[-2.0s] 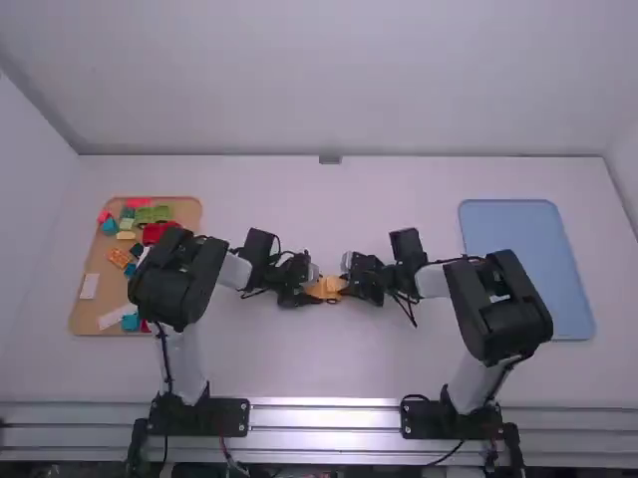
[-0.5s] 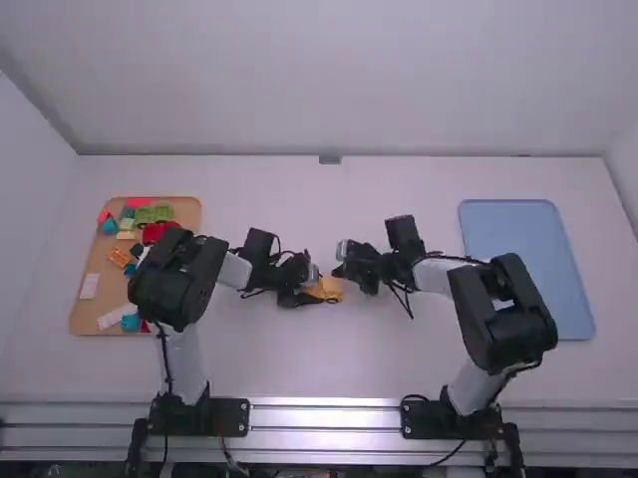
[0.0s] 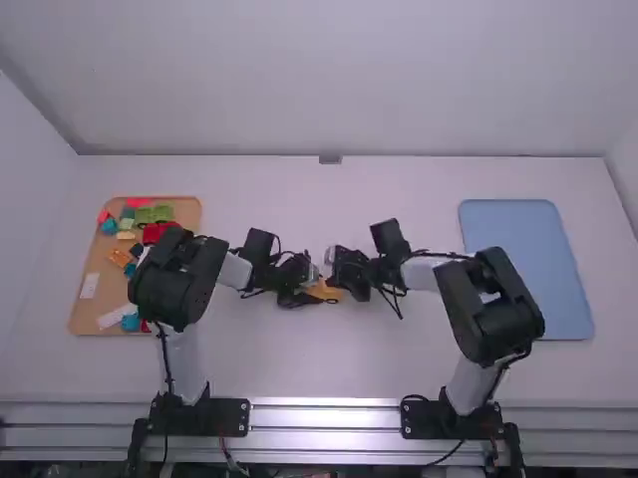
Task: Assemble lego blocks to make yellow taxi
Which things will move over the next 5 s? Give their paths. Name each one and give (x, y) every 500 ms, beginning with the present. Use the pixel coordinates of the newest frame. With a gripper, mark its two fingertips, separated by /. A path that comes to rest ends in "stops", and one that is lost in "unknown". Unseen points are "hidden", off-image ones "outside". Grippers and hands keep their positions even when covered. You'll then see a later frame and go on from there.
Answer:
robot's left gripper: (322, 279)/(322, 300) (324, 281)/(324, 302) (324, 281)/(324, 302) (324, 280)/(324, 301) (324, 276)/(325, 296) (317, 263)/(323, 296) (266, 212)/(292, 239) (172, 232)/(218, 224) (105, 257)/(152, 226) (81, 224)/(126, 193) (71, 194)/(113, 166)
robot's right gripper: (328, 285)/(328, 285) (330, 286)/(330, 286) (331, 288)/(331, 288) (330, 286)/(330, 286) (331, 271)/(341, 233) (332, 263)/(344, 225) (330, 248)/(335, 205) (304, 254)/(302, 205) (300, 245)/(300, 196) (297, 244)/(300, 197) (298, 239)/(304, 193)

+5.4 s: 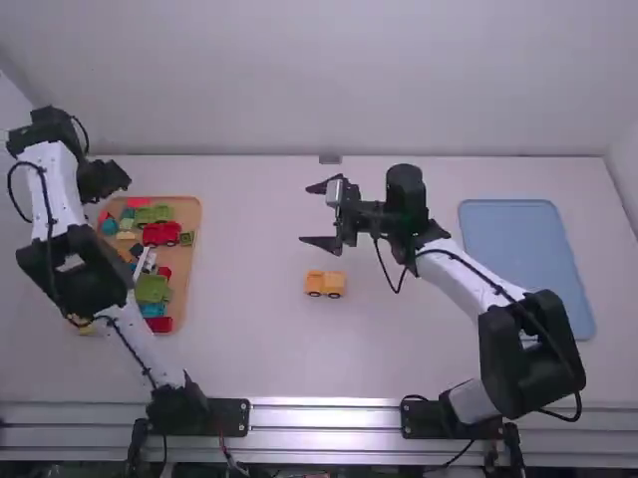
small yellow lego block: (126, 235) (126, 235) hidden hidden hidden hidden hidden (277, 215) (301, 228) (308, 218) (308, 213)
robot's left gripper: (86, 216)/(122, 190) (108, 232)/(130, 213) (123, 243)/(136, 227) (130, 245)/(138, 234) (131, 247)/(136, 241) (109, 210)/(115, 204) (227, 201)/(236, 202) (279, 219)/(286, 224) (303, 228)/(309, 234) (306, 218)/(313, 224) (307, 217)/(313, 222)
robot's right gripper: (300, 238)/(306, 192) (301, 239)/(306, 193) (301, 240)/(307, 194) (301, 240)/(307, 194) (305, 235)/(312, 190) (306, 218)/(322, 181) (310, 203)/(331, 173) (311, 222)/(327, 200) (304, 227)/(319, 209) (303, 225)/(315, 211) (298, 221)/(309, 209)

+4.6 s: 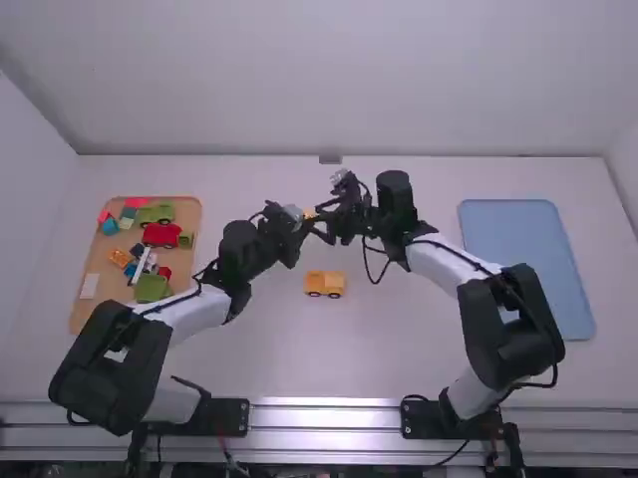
small yellow lego block: (309, 215) (308, 213) (307, 212) (307, 211) (319, 205) (316, 217) (302, 239) (291, 260) (280, 280) (279, 284) (278, 285)
robot's left gripper: (306, 218)/(312, 224) (307, 217)/(313, 222) (307, 213)/(314, 218) (296, 203)/(325, 224) (281, 237)/(314, 251) (210, 216)/(257, 223) (131, 251)/(190, 245) (123, 255)/(181, 244) (122, 256)/(181, 245) (127, 257)/(185, 246) (134, 250)/(191, 242)
robot's right gripper: (301, 224)/(313, 210) (297, 221)/(307, 209) (296, 214)/(303, 206) (295, 211)/(300, 204) (320, 194)/(328, 190) (309, 207)/(318, 200) (271, 240)/(276, 230) (263, 285)/(265, 275) (270, 286)/(271, 276) (263, 300)/(269, 266) (259, 271)/(268, 238)

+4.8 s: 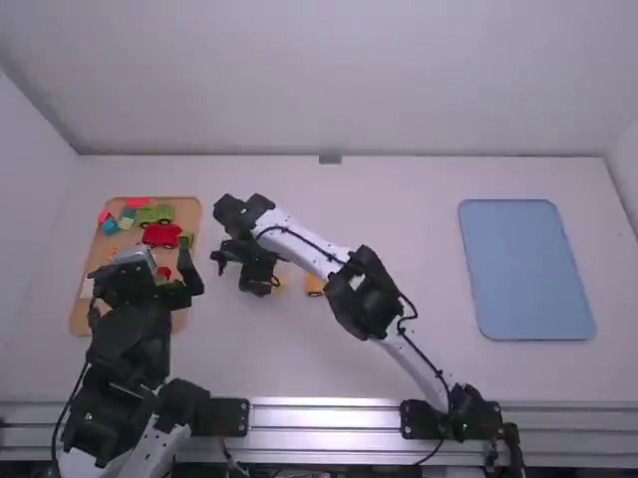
robot's left gripper: (127, 254)/(184, 243) (144, 237)/(202, 234) (209, 211)/(257, 227) (258, 227)/(283, 258) (269, 257)/(284, 282) (274, 272)/(287, 292) (271, 277)/(278, 283) (269, 277)/(278, 272) (275, 280)/(275, 269) (274, 293)/(274, 265) (269, 291)/(272, 255)
robot's right gripper: (258, 291)/(266, 256) (260, 224)/(273, 188) (304, 226)/(331, 194) (360, 251)/(387, 213) (366, 247)/(387, 208) (364, 240)/(385, 205) stops

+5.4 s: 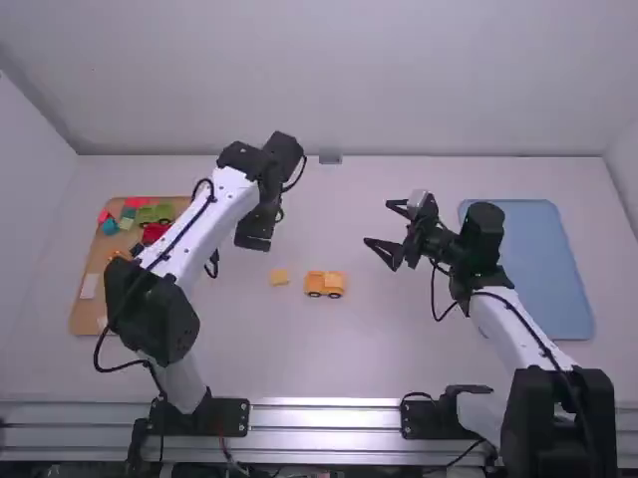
robot's left gripper: (252, 245)/(261, 204) (233, 209)/(270, 187) (268, 184)/(290, 220) (289, 221)/(281, 260) (288, 250)/(282, 288) (287, 255)/(290, 292) (277, 261)/(288, 295) (273, 259)/(283, 293) (279, 266)/(283, 283) (279, 269)/(282, 280) (280, 265)/(283, 274)
robot's right gripper: (364, 240)/(385, 205) (364, 240)/(385, 204) (364, 240)/(385, 204) (364, 240)/(385, 204) (364, 240)/(385, 204) (364, 240)/(385, 204) (364, 240)/(385, 204) (364, 240)/(385, 204) (364, 240)/(385, 204) (364, 240)/(385, 204) (347, 271)/(362, 233)

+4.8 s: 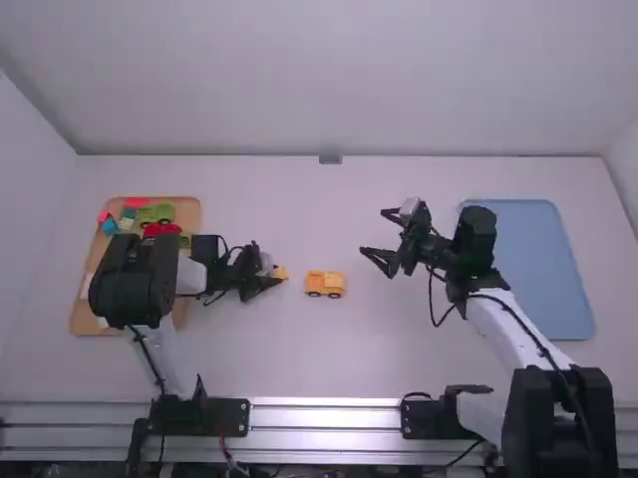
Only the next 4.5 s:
small yellow lego block: (279, 273) (281, 263) (298, 275) (307, 278) (310, 277) (311, 275) (314, 274) (317, 276) stops
robot's left gripper: (279, 269)/(282, 279) (282, 259)/(285, 270) (303, 271)/(304, 282) (310, 275)/(311, 286) (310, 274)/(310, 285) (313, 268)/(313, 279) (315, 269)/(314, 280) (320, 272)/(319, 283) stops
robot's right gripper: (359, 252)/(377, 216) (335, 289)/(346, 251) (331, 298)/(339, 261) (326, 300)/(328, 264) (324, 302)/(324, 269) (322, 296)/(320, 269) stops

